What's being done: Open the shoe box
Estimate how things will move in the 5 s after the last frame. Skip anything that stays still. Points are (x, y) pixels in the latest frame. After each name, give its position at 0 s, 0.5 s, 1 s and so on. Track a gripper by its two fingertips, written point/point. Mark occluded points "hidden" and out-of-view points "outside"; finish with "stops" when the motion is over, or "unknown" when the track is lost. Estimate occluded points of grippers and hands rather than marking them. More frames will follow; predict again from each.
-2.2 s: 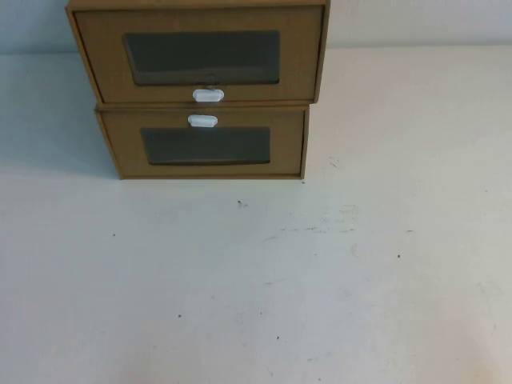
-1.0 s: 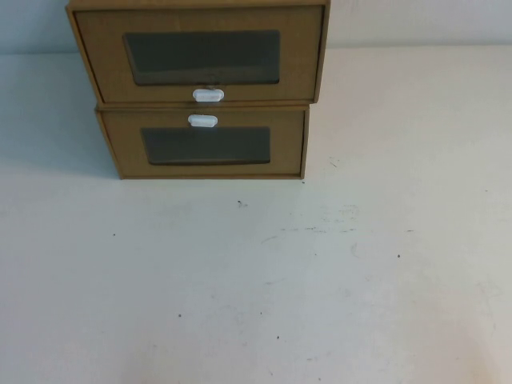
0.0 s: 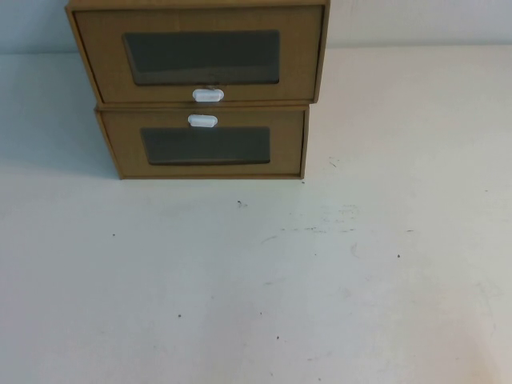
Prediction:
brown cardboard shoe box drawer: (202, 54) (202, 54) (202, 54) (202, 54) (202, 54) (202, 54) (202, 55) (203, 56) (204, 57) (204, 59) (205, 64)
right gripper: outside outside outside outside outside outside outside outside outside (308, 154)/(292, 191) (240, 140)/(235, 170)

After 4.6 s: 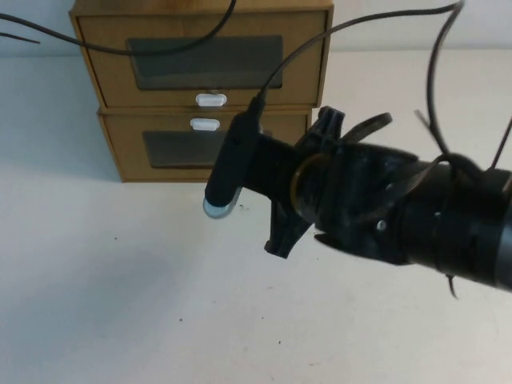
right gripper: (293, 152)/(280, 186) (227, 138)/(224, 166) (218, 100)/(215, 132) (217, 94)/(214, 125) (218, 102)/(214, 131) (214, 107)/(212, 129) (222, 111)/(220, 126) (222, 107)/(220, 121) (217, 102)/(215, 115) (216, 100)/(215, 112) (214, 98)/(214, 110)

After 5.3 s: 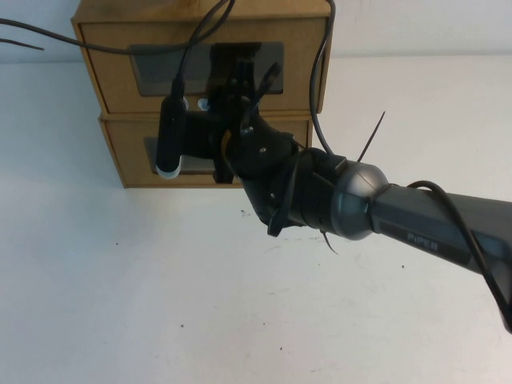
brown cardboard shoe box drawer: (206, 66) (206, 66) (206, 64) (206, 66) (207, 69) (208, 75) (215, 99) (218, 117) (217, 125) stops
right gripper: (214, 98)/(214, 110) (213, 96)/(212, 106) (211, 94)/(210, 104) (212, 98)/(211, 108) (212, 102)/(212, 112) (215, 116)/(214, 126) (225, 169)/(224, 179) (231, 208)/(230, 218) (231, 227)/(230, 237) (256, 190)/(242, 261) (436, 72)/(424, 120)

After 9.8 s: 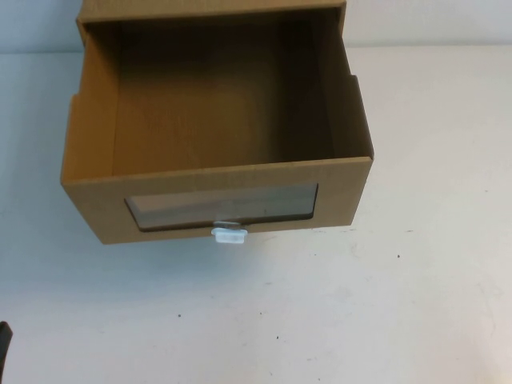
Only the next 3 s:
left gripper: (1, 323)/(6, 323) (1, 323)/(6, 323) outside outside outside (1, 356)/(6, 355) (1, 356)/(6, 355)

